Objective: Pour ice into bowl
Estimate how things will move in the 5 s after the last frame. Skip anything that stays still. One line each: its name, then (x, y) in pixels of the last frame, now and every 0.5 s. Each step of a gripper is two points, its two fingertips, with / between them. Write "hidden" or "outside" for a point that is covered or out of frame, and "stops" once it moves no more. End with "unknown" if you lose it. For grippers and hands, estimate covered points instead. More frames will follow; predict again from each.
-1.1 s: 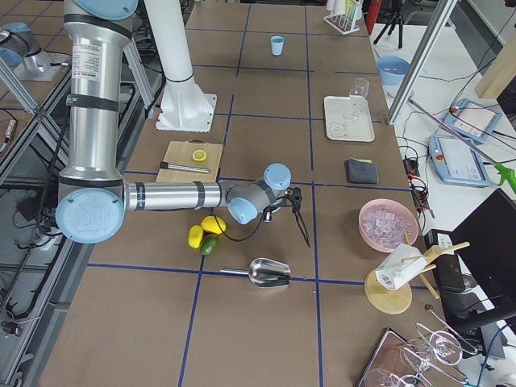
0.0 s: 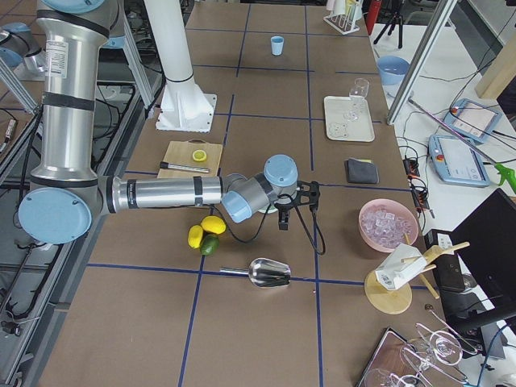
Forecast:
robot's right gripper: (287, 200)/(285, 224) (297, 221)/(301, 249) (294, 225)/(298, 254) (289, 230)/(294, 259) (285, 228)/(293, 254) (292, 220)/(299, 247) (294, 220)/(301, 247) stops

